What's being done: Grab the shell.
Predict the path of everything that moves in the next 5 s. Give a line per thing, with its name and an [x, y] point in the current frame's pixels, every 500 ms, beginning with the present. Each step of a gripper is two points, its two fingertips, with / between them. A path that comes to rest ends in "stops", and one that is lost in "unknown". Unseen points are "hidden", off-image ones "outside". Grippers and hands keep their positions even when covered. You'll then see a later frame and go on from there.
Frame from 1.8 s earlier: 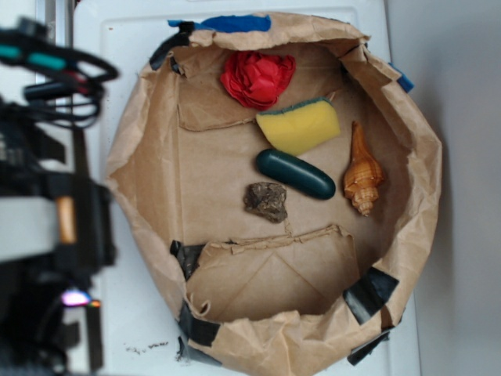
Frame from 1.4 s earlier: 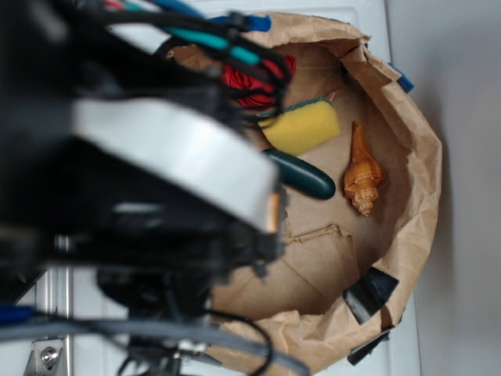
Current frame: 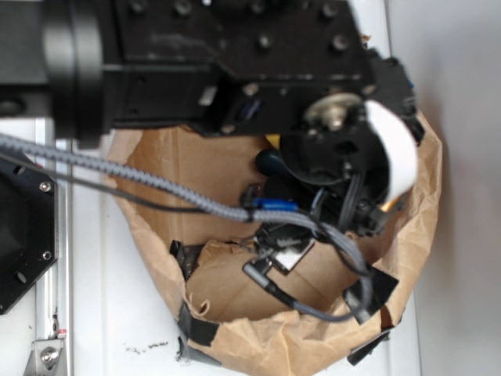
dark green toy cucumber: [295, 174] hidden hidden hidden hidden [296, 177] [293, 175] [288, 172] [283, 168] stops
yellow sponge: [299, 126] hidden hidden hidden hidden hidden hidden hidden [294, 117] hidden hidden
robot's right gripper: [354, 158]/[302, 225] [349, 164]/[296, 220] [360, 177]/[311, 230] [369, 176]/[318, 229] [369, 176]/[318, 229] [375, 164]/[328, 216] [345, 175]/[297, 224] [329, 173]/[282, 223] [360, 160]/[320, 213] [353, 164]/[313, 216] [350, 151]/[308, 202]

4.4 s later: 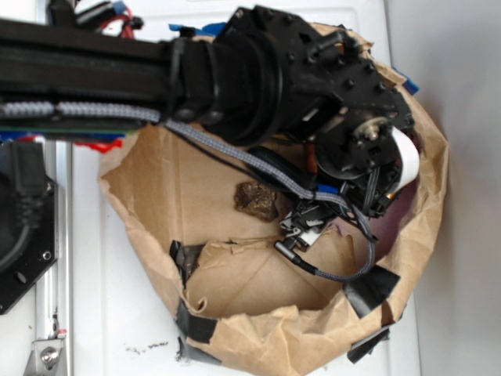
orange spiral seashell: [322, 157] [317, 156] [314, 156] [312, 155] [311, 154] [296, 151] hidden hidden [294, 150] stops
dark green toy cucumber: [282, 170] [280, 170] [279, 170] [278, 170] [277, 168] [259, 161] stops
brown rock: [257, 200] [257, 200] [257, 200] [257, 200] [257, 200] [240, 201] stops
robot's right gripper: [355, 163]/[314, 215] [348, 151]/[308, 203] [352, 155]/[316, 198] [343, 169]/[325, 191] [342, 175]/[326, 193] [318, 194]/[303, 208] [310, 209]/[293, 224] [329, 182]/[285, 213] [349, 170]/[273, 195] [349, 172]/[273, 196] [371, 170]/[294, 184]

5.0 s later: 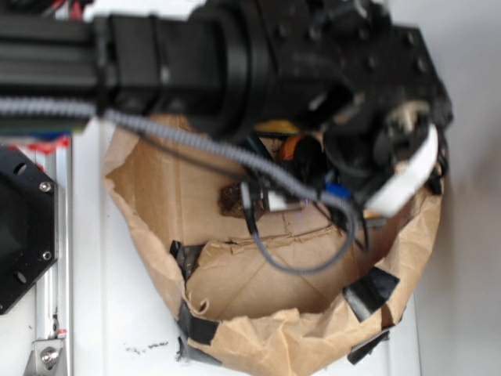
dark green toy cucumber: [256, 161] [256, 161] [256, 161] [255, 161] [252, 164] [237, 163] [237, 151] [237, 151] [238, 152] [239, 154] [243, 162]
yellow sponge: [285, 110] [288, 99] [287, 96] [286, 96] hidden hidden hidden hidden hidden hidden hidden
robot's right gripper: [371, 170]/[294, 184] [343, 135]/[267, 142] [362, 119]/[290, 131] [364, 113]/[294, 122] [342, 118]/[275, 124] [315, 142]/[246, 141] [311, 143]/[241, 142] [314, 141]/[244, 141] [326, 138]/[256, 140] [336, 135]/[267, 139] [327, 142]/[259, 146]

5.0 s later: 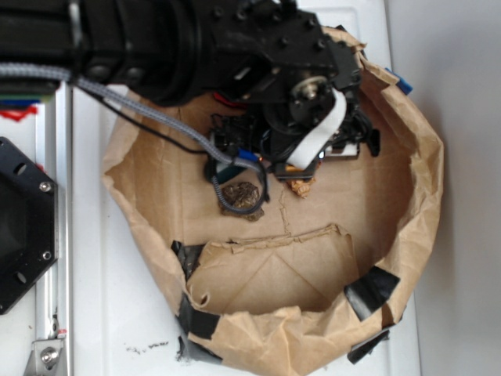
orange spiral seashell: [296, 157] [293, 156] hidden [293, 156] [293, 156] [293, 156] [293, 156] hidden hidden [290, 146] [295, 141]
dark green toy cucumber: [243, 162] [241, 160] [242, 160] [242, 160] [242, 160] [242, 160] [242, 160] [238, 154] [232, 148] stops
brown rock: [240, 201] [240, 201] [240, 201] [240, 201] [240, 201] [240, 201] [240, 201] [253, 204] [267, 208] [268, 212] [268, 218]
robot's right gripper: [327, 142]/[259, 146] [307, 161]/[237, 159] [318, 161]/[248, 160] [347, 152]/[274, 157] [350, 150]/[277, 158] [338, 160]/[269, 169] [340, 162]/[272, 171] [331, 170]/[266, 178] [329, 173]/[265, 180] [320, 180]/[270, 184] [329, 185]/[275, 196]

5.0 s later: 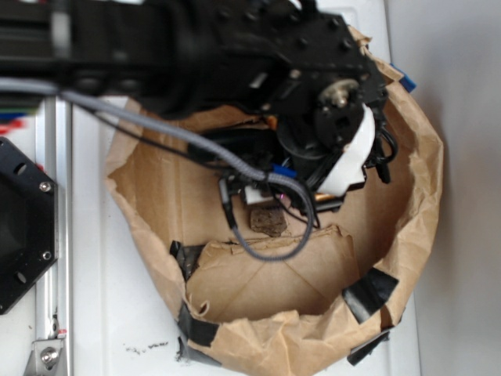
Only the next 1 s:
orange spiral seashell: [295, 141] [284, 137] [254, 117]
robot's right gripper: [329, 185]/[275, 196] [347, 150]/[293, 199] [319, 94]/[289, 166]

